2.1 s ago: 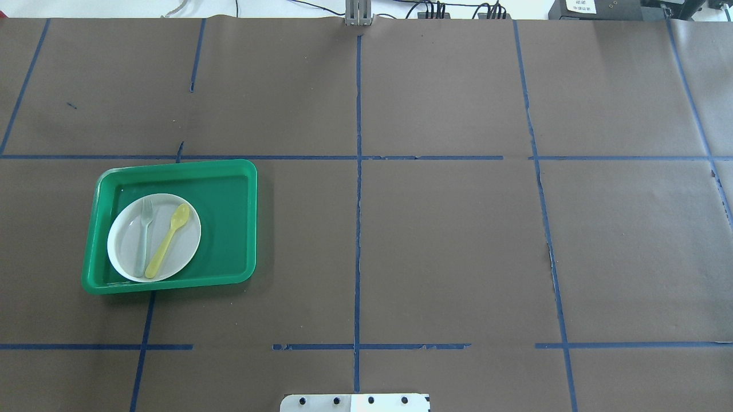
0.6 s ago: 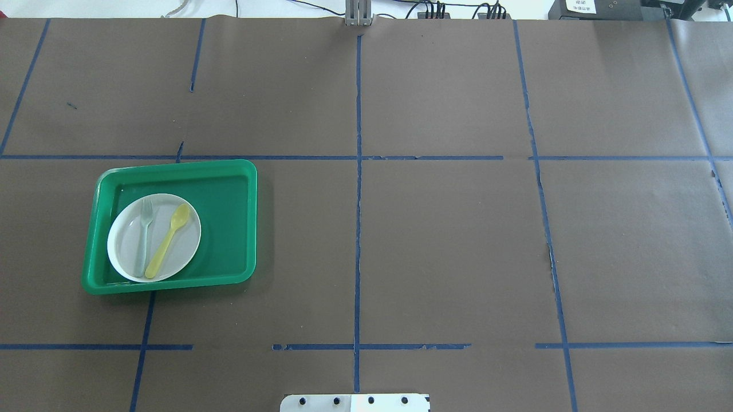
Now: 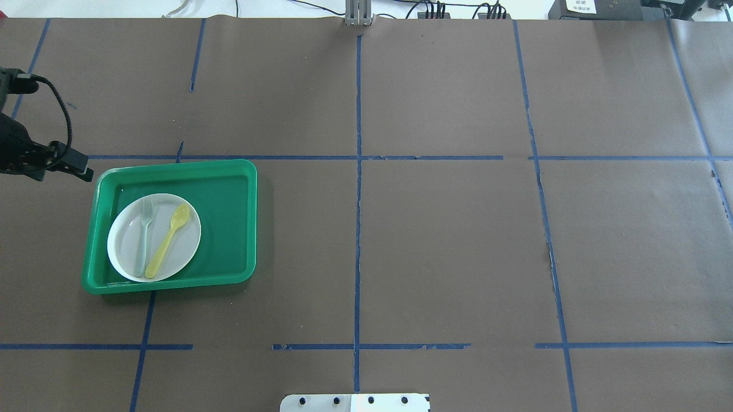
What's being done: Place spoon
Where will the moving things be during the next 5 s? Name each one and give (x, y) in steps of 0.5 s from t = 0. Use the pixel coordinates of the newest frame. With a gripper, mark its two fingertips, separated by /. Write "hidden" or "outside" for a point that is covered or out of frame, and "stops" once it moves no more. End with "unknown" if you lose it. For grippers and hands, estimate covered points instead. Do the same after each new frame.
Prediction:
yellow plastic spoon: (167, 240) (167, 240) (167, 240) (167, 240) (167, 240) (168, 240) (169, 239) (159, 233) (140, 207) (161, 195) (197, 205)
robot's left gripper: (46, 178)/(92, 179) (114, 201)/(158, 203) (142, 218)/(179, 220) (154, 228)/(183, 230) (158, 232)/(185, 234) (163, 233)/(181, 235) (168, 234)/(174, 235) (159, 227)/(165, 228) (137, 200)/(144, 200) (171, 189)/(178, 188) (208, 211)/(215, 210)

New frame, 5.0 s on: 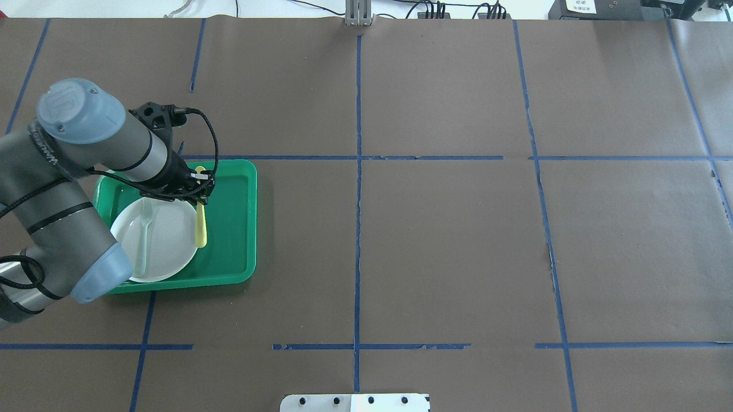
yellow plastic spoon: (200, 206) (227, 240) stops
robot's left gripper: (211, 214)/(217, 213) (224, 236)/(231, 236) (226, 236)/(232, 235) (216, 232)/(239, 230) (196, 205)/(239, 199) (138, 169)/(185, 164) outside/(49, 152) outside outside outside outside

